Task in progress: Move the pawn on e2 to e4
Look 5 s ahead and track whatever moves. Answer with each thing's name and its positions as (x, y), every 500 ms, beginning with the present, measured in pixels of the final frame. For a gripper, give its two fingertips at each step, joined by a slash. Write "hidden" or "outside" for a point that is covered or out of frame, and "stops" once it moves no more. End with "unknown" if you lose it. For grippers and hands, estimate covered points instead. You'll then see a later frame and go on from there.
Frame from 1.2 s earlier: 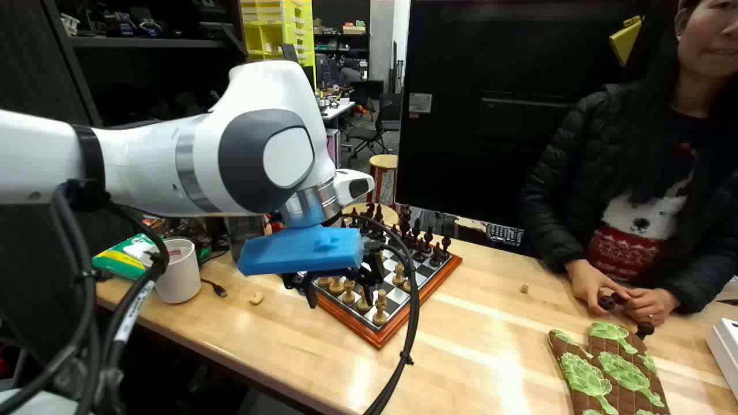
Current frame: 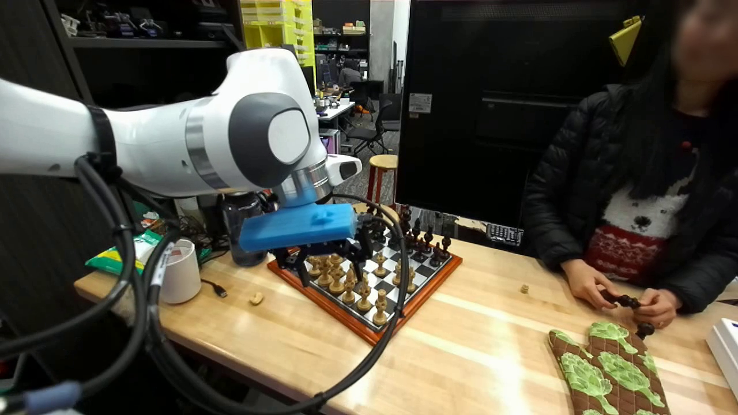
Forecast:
gripper: (360, 279)/(311, 285) (363, 250)/(319, 255) (363, 247)/(320, 253) (364, 242)/(323, 244) (369, 235)/(331, 233) (369, 235)/(336, 229) (370, 240)/(338, 232) (372, 249)/(341, 238) (371, 255)/(341, 243) (375, 265)/(346, 250) (373, 272)/(347, 257)

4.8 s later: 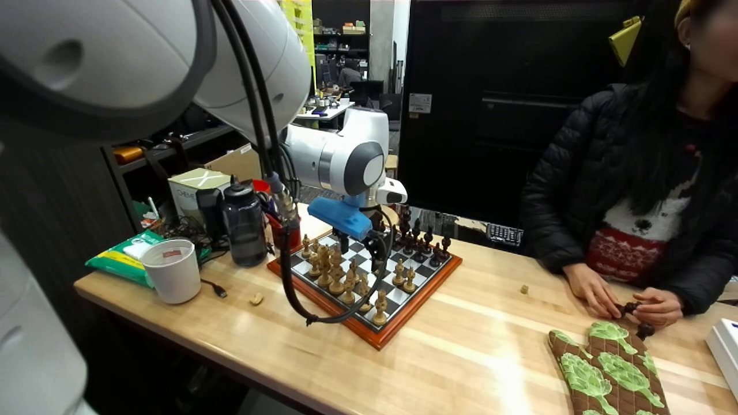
light wooden pawn: (353, 271) (353, 271) (353, 271) (356, 261) (360, 252) (363, 256) stops
gripper: (374, 270)/(346, 254) (368, 274)/(351, 264) (360, 274)/(353, 270) (361, 261)/(354, 258) (366, 249)/(359, 247) (368, 256)/(361, 254) (372, 258)/(360, 253) (379, 255)/(353, 246) (378, 251)/(353, 243) (373, 237)/(347, 230) (361, 227)/(330, 219)

